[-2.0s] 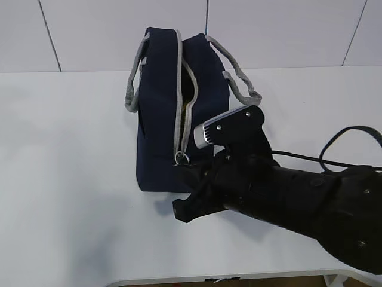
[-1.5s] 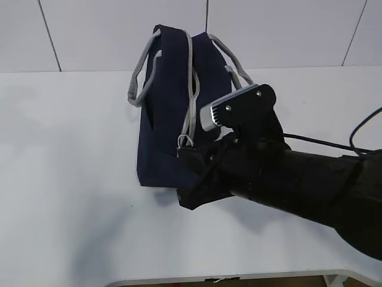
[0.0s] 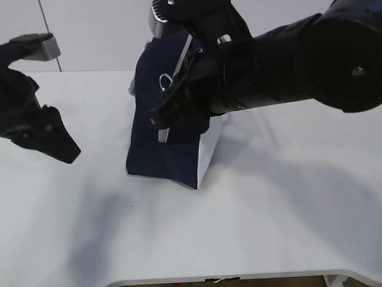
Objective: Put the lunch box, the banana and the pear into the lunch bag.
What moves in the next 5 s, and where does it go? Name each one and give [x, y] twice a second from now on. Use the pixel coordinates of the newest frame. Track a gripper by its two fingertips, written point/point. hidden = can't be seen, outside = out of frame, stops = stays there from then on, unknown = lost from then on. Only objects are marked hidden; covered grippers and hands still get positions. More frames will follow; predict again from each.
navy lunch bag with grey handles: [178, 106] [179, 106] [181, 106] [185, 106] [187, 107] [185, 110] [179, 113] [176, 110] [174, 108] [171, 116] [170, 116]
robot's left gripper: [62, 149]/[76, 155] [105, 153]/[118, 163] [131, 140]/[145, 152] [147, 133]/[155, 138] [155, 143]/[155, 144] [153, 154]/[153, 154] [148, 164]/[148, 164] [145, 150]/[146, 151] [145, 149]/[145, 150] [134, 166]/[135, 166] [133, 161]/[133, 162]
robot's right gripper: [171, 98]/[172, 97] [177, 97]/[178, 96] [177, 99]/[178, 99] [178, 102]/[179, 101] [179, 79]/[180, 78] [187, 67]/[188, 66] [174, 59]/[175, 58] [181, 36]/[182, 35] [180, 20]/[181, 19] [190, 11]/[191, 10] [199, 6]/[200, 6]

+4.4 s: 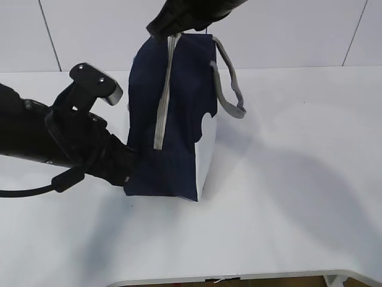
navy lunch bag with grey handles: [171, 116] [171, 116] [170, 116] [168, 122] [165, 127] [164, 128] [163, 129] [156, 133] [147, 141] [135, 148] [120, 150]
robot's left gripper: [138, 161]/[138, 161] [133, 164]/[134, 165] [137, 165]/[137, 165] [135, 153]/[151, 160] [110, 113]/[127, 111] [118, 74]/[134, 67] [135, 86]/[148, 81] [135, 93]/[135, 93] [128, 107]/[128, 107] [115, 119]/[115, 119] [100, 99]/[100, 99]
robot's right gripper: [187, 13]/[188, 12] [196, 7]/[197, 6] [193, 19]/[194, 19] [187, 34]/[188, 34] [184, 37]/[185, 37] [181, 39]/[182, 39] [180, 39]/[181, 39] [175, 35]/[176, 34] [177, 27]/[178, 27] [185, 39]/[186, 39] [187, 50]/[188, 50]

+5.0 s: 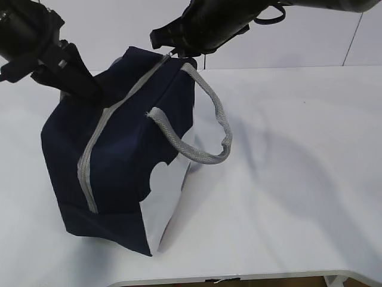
navy lunch bag with grey handles: [121, 150] [113, 153] [108, 157] [105, 159] [103, 162] [102, 163] [101, 164] [101, 163] [101, 162] [100, 158] [98, 157]
robot's left gripper: [100, 101]/[101, 101] [94, 100]/[94, 100] [89, 104]/[89, 104] [88, 104]/[88, 104] [88, 104]/[88, 105] [89, 103]/[89, 104] [89, 104]/[89, 104] [88, 104]/[88, 104] [88, 103]/[89, 103] [77, 95]/[84, 97] [65, 73]/[83, 78]
robot's right gripper: [186, 50]/[187, 50] [189, 65]/[190, 65] [188, 76]/[189, 76] [189, 80]/[190, 80] [190, 83]/[191, 83] [185, 84]/[186, 84] [184, 102]/[185, 102] [187, 101]/[188, 101] [174, 71]/[193, 69] [208, 49]/[233, 40] [213, 12]/[241, 4]

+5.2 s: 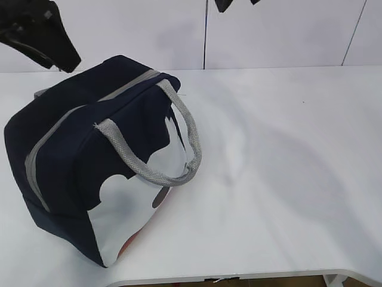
robot's left gripper: [56, 62]/[74, 66] outside/[14, 25] outside outside stops
robot's right gripper: [226, 5]/outside outside [378, 12]/outside outside outside stops

